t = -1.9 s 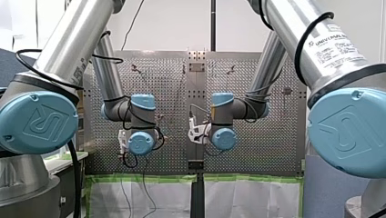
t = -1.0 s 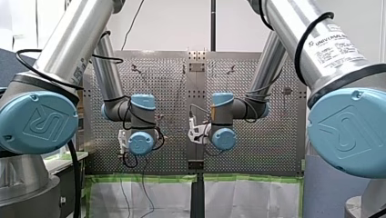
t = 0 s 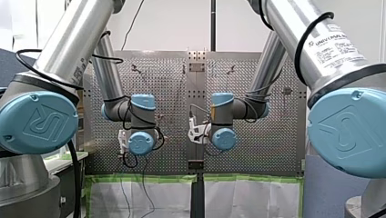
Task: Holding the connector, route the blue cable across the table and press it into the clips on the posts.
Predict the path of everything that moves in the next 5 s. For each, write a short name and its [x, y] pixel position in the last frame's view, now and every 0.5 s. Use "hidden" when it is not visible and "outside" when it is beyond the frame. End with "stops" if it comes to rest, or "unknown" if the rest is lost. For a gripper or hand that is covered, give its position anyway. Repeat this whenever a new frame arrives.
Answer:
blue cable: [145, 172] [145, 172] [145, 172] [145, 172] [145, 172] [145, 172] [145, 172] [143, 171] [141, 169] [139, 163] [136, 154]
robot's left gripper: [157, 132] [157, 132] [157, 132] [157, 132] [157, 132] [157, 131] [157, 131] [146, 135] [147, 134] [144, 123] [142, 104]
robot's right gripper: [206, 130] [206, 130] [206, 130] [206, 130] [206, 130] [207, 138] [208, 144] [208, 144] [208, 143] [198, 121] [187, 97]

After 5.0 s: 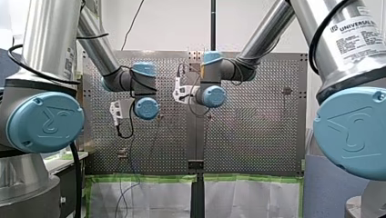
blue cable: [136, 154] [134, 146] [131, 139] [130, 135] [130, 134] [127, 132] [126, 130] stops
robot's left gripper: [142, 104] [139, 92] [133, 76] [134, 74] [132, 71] [126, 68] [129, 65] [125, 66] [125, 64] [122, 65] [126, 67]
robot's right gripper: [187, 97] [174, 89] [172, 83] [169, 76] [168, 75] [166, 71] [163, 74] [162, 73] [161, 73] [165, 72] [169, 69]

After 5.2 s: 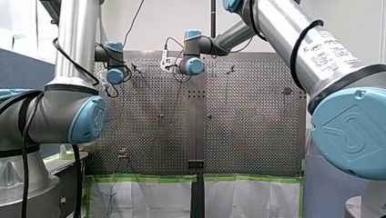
robot's left gripper: [126, 69] [124, 73] [118, 78] [117, 78] [120, 78] [122, 70] [127, 64] [141, 63] [142, 67] [144, 67] [146, 71]

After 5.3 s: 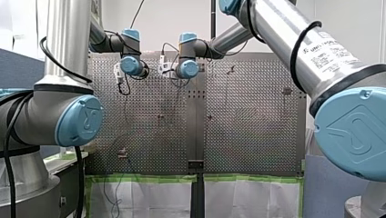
robot's left gripper: [145, 70] [143, 71] [140, 76] [144, 85] [146, 95] [146, 103] [147, 110] [149, 113] [150, 117] [150, 119] [150, 115]
robot's right gripper: [171, 75] [171, 75] [170, 76] [172, 83] [173, 97] [175, 107] [176, 114] [178, 122] [182, 120] [183, 118] [186, 118]

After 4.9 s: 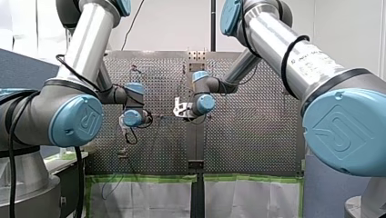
robot's left gripper: [150, 116] [151, 116] [150, 116] [148, 118] [144, 124] [147, 123] [147, 122] [160, 107] [174, 102] [172, 106] [172, 117]
robot's right gripper: [185, 118] [187, 115] [192, 115] [193, 115] [194, 116] [194, 116] [194, 116] [196, 116] stops

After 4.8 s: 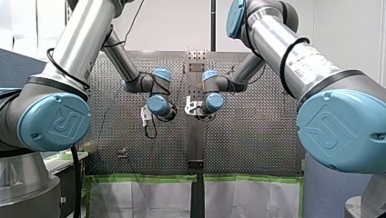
blue cable: [131, 118] [131, 118] [131, 118] [131, 118] [132, 118] [132, 117] [133, 116] [134, 114] [137, 110] [139, 106] [140, 105]
robot's left gripper: [172, 114] [172, 112] [172, 118] [171, 117] [170, 116] [170, 113] [169, 103] [172, 90] [176, 79] [179, 67] [175, 69]
robot's right gripper: [197, 116] [197, 116] [198, 116] [198, 116] [198, 116] [199, 115] [199, 98] [204, 89] [208, 82] [208, 62] [210, 71]

